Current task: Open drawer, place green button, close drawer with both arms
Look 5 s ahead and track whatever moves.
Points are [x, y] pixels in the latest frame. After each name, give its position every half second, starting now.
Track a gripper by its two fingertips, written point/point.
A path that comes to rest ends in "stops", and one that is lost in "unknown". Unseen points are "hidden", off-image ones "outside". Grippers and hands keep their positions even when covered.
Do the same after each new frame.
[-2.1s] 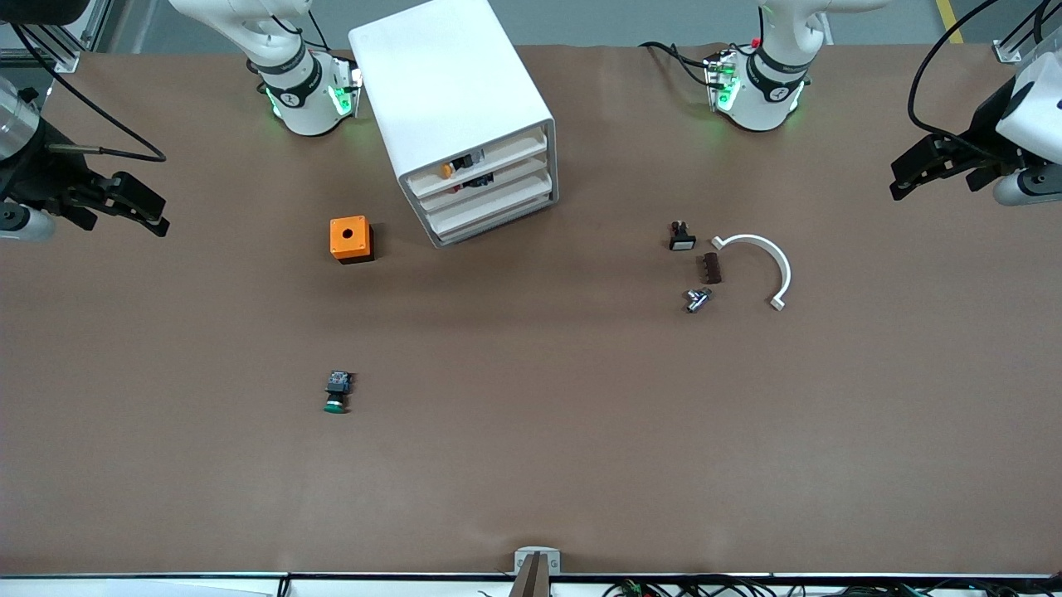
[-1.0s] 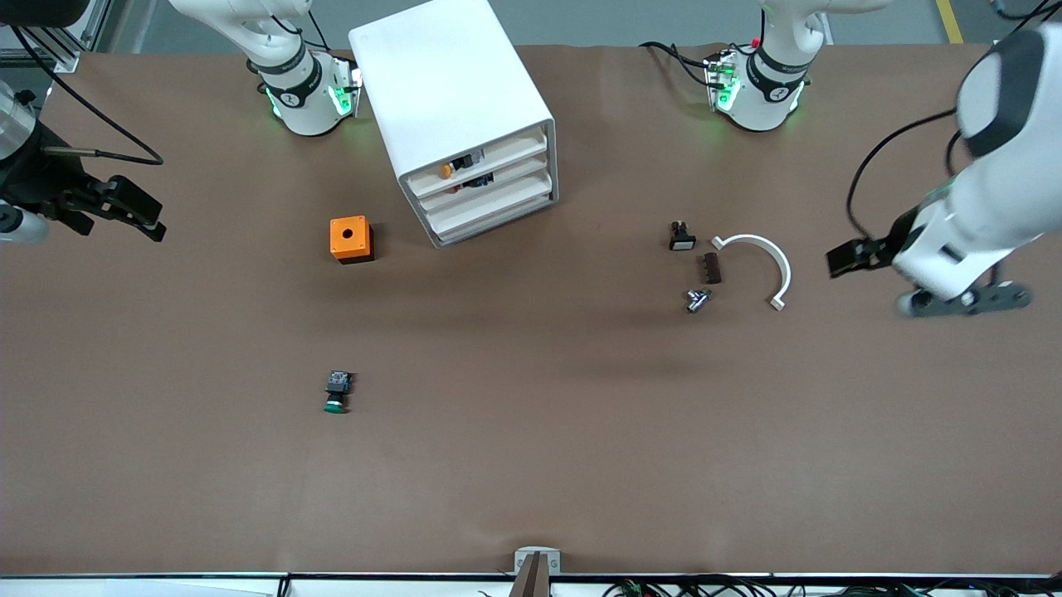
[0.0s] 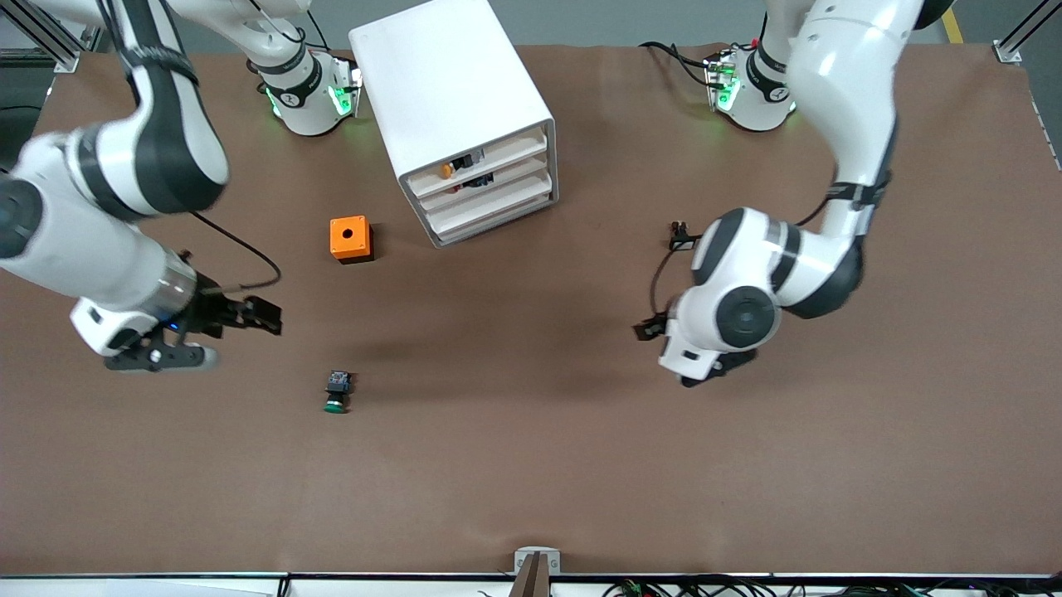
green push button: [338, 391] [338, 391] [338, 392] [337, 393] [335, 395] [329, 386] [334, 356] [395, 312] [461, 273] [493, 260] [502, 262]
white drawer: [473, 172] [473, 172] [473, 172] [473, 172] [473, 172] [476, 178] [486, 195] [500, 221] stops
robot's left gripper: [645, 325]/[689, 305] [554, 298]/[584, 265] [518, 280]/[526, 237] [512, 244]/[509, 205] [512, 214]/[508, 187] [508, 201]/[507, 194] [528, 237]/[527, 231] [541, 268]/[542, 254] [588, 318]/[590, 275] [651, 364]/[657, 316] [662, 366]/[690, 327]
robot's right gripper: [223, 332]/[277, 330] [291, 368]/[335, 377] [313, 376]/[352, 387] [328, 376]/[349, 382] [326, 381]/[343, 385] [320, 364]/[337, 372] [338, 333]/[353, 347] [406, 285]/[417, 303] [476, 251]/[485, 269] [504, 244]/[511, 261] [515, 239]/[522, 258]

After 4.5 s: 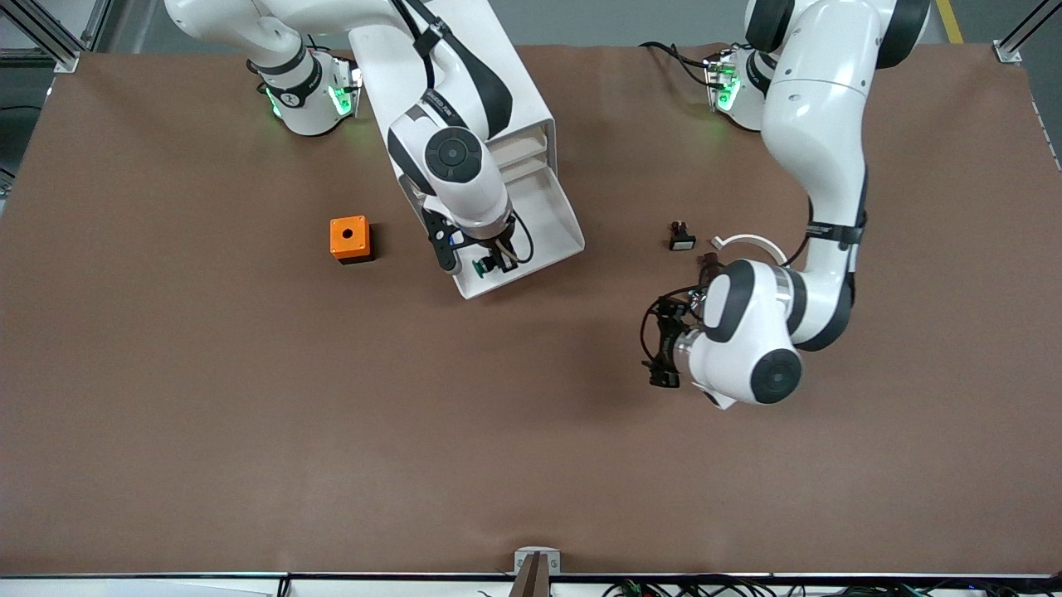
green push button: [493, 260] [501, 262] [508, 263] [509, 262] [507, 259] [498, 243] hidden hidden [478, 197] stops
white drawer: [501, 224] [501, 224] [501, 224] [501, 224] [499, 220] [489, 203] [477, 181] [473, 173] stops
robot's left gripper: [647, 362]/[652, 315] [662, 367]/[689, 326] [642, 367]/[682, 341] [569, 343]/[613, 327] [530, 305]/[572, 294] [501, 270]/[541, 258] [481, 239]/[520, 227] [475, 221]/[513, 208] [496, 263]/[535, 246] [555, 322]/[594, 299] [646, 351]/[689, 323]
robot's right gripper: [503, 244]/[510, 261] [515, 239]/[522, 258] [504, 236]/[518, 276] [412, 272]/[436, 314] [280, 300]/[312, 339] [145, 268]/[195, 287] [95, 206]/[154, 222] [95, 207]/[156, 220] [84, 213]/[144, 226] [88, 217]/[150, 228] [85, 222]/[149, 234]

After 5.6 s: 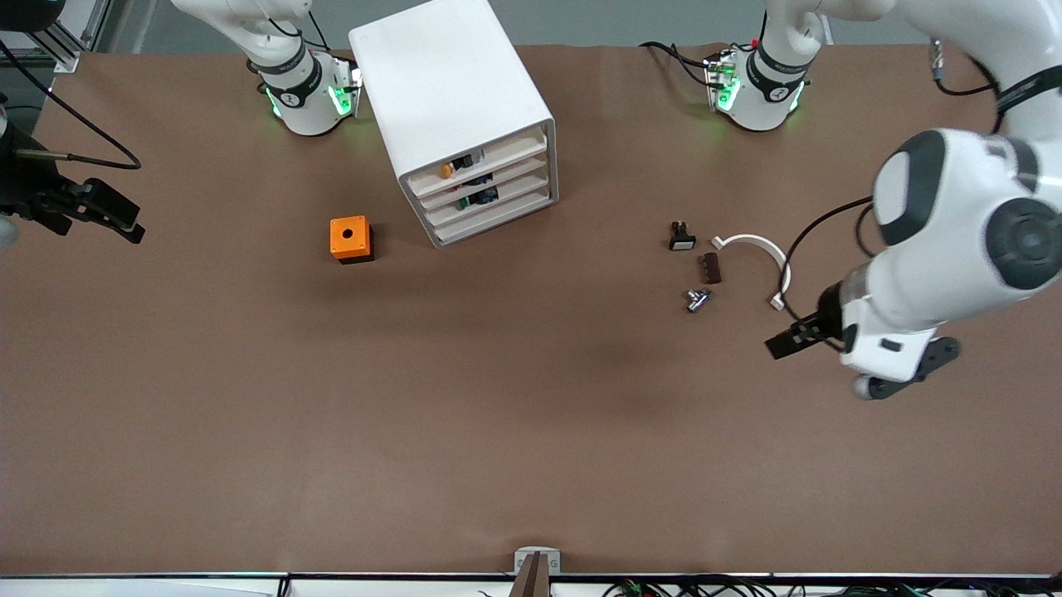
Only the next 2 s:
robot's left gripper: [769, 348]/[818, 321] [860, 295]/[923, 279] [895, 235]/[963, 224] [904, 203]/[972, 195] [900, 198]/[969, 191]
robot's right gripper: [71, 230]/[138, 237] [71, 230]/[138, 237] [77, 228]/[144, 234] [87, 228]/[155, 233] [99, 227]/[167, 231]

